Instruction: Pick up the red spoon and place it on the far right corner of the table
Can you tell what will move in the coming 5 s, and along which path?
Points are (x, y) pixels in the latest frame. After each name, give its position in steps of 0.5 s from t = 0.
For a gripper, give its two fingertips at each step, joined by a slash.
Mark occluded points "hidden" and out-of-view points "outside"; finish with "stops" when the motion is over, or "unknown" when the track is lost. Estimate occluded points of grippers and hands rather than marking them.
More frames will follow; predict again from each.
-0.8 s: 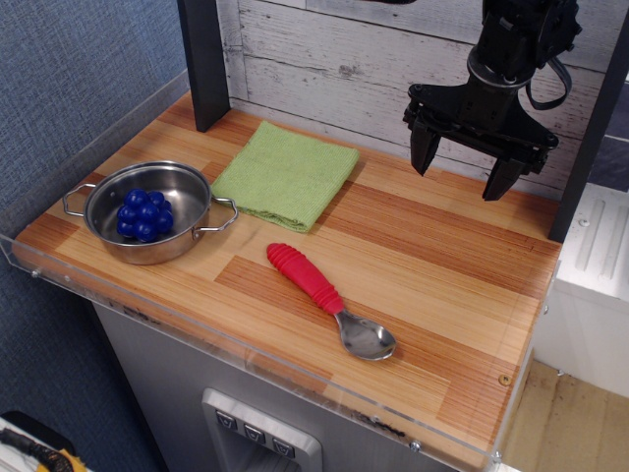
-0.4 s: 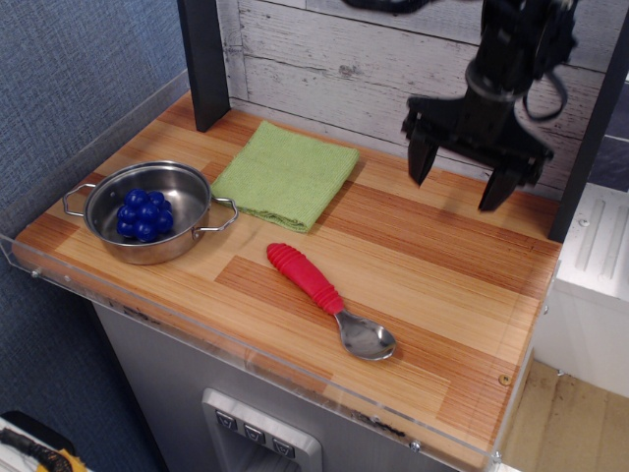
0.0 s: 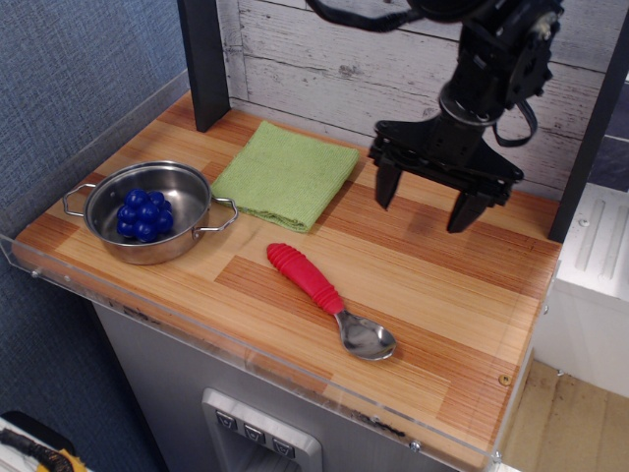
red-handled spoon: (332, 303) (332, 303) (332, 303) (332, 303) (332, 303) (332, 303) (338, 298) (336, 286) (375, 253) (418, 239) (455, 240)
black robot gripper: (383, 208)/(451, 232) (340, 239)/(413, 244) (310, 265)/(383, 255) (298, 286)/(365, 263) (292, 300)/(354, 267) (301, 308)/(348, 281) (309, 305)/(343, 283) (306, 289)/(337, 272) (350, 247)/(388, 241) (398, 229)/(437, 230) (439, 230)/(476, 234)

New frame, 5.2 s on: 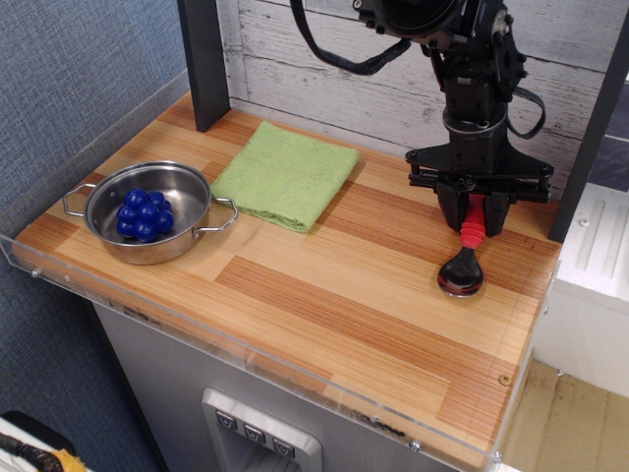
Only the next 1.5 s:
black robot gripper: (456, 231)/(491, 236) (446, 232)/(503, 240) (432, 223)/(502, 236) (410, 197)/(482, 220)

